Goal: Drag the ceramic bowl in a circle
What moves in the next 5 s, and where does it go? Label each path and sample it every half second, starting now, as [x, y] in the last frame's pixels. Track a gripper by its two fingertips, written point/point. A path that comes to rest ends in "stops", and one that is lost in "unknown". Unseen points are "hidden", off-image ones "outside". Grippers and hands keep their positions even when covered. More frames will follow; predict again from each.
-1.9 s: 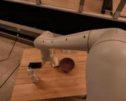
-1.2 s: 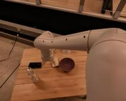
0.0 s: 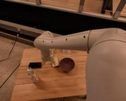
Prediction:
purple ceramic bowl: [67, 65] [67, 65] [67, 65] [67, 65] [67, 65] [67, 65] [67, 65] [67, 65] [67, 65] [67, 65] [63, 69]
robot's right gripper: [44, 67]/[56, 65] [44, 67]/[57, 66] [50, 68]/[62, 67] [57, 70]/[68, 70] [55, 73]/[65, 69] [55, 71]/[64, 67] [57, 69]/[66, 64] [57, 70]/[65, 66] [60, 69]/[62, 68] [60, 69]/[61, 69] [56, 72]/[57, 71]

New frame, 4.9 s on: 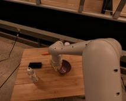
purple ceramic bowl: [63, 67] [64, 74] [72, 75] [79, 75] [77, 68] [74, 62] [67, 61] [62, 68] [64, 76] [73, 75] [80, 73]
beige rectangular sponge: [55, 62] hidden hidden [55, 62] [55, 62] [55, 62] [55, 62] [53, 63] hidden hidden [52, 63]
robot's right gripper: [57, 71]/[58, 71] [56, 79]/[57, 78] [64, 81]/[65, 81] [73, 77]/[74, 77] [76, 72]/[77, 71] [69, 64]/[70, 64] [60, 65]/[60, 64] [54, 71]/[54, 71] [56, 80]/[57, 80] [65, 81]/[66, 81] [73, 75]/[74, 75]

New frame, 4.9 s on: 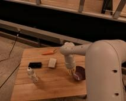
purple ceramic bowl: [80, 73] hidden hidden [66, 60] [64, 65] [66, 69] [70, 73] [77, 72] [81, 71] hidden hidden
robot's right gripper: [72, 76]/[72, 76] [75, 69]/[76, 69] [70, 64]/[71, 64] [61, 64]/[62, 63] [58, 71]/[58, 70] [59, 78]/[59, 77] [64, 81]/[65, 80] [70, 80]/[71, 80] [75, 76]/[76, 75] [75, 68]/[76, 68] [68, 64]/[68, 63]

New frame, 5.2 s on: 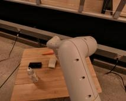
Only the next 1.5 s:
purple ceramic bowl: hidden [63, 64] [65, 67] [66, 69]
robot's right gripper: [64, 64]/[65, 64] [57, 70]/[58, 70] [60, 75]/[61, 75] [58, 78]/[63, 73]

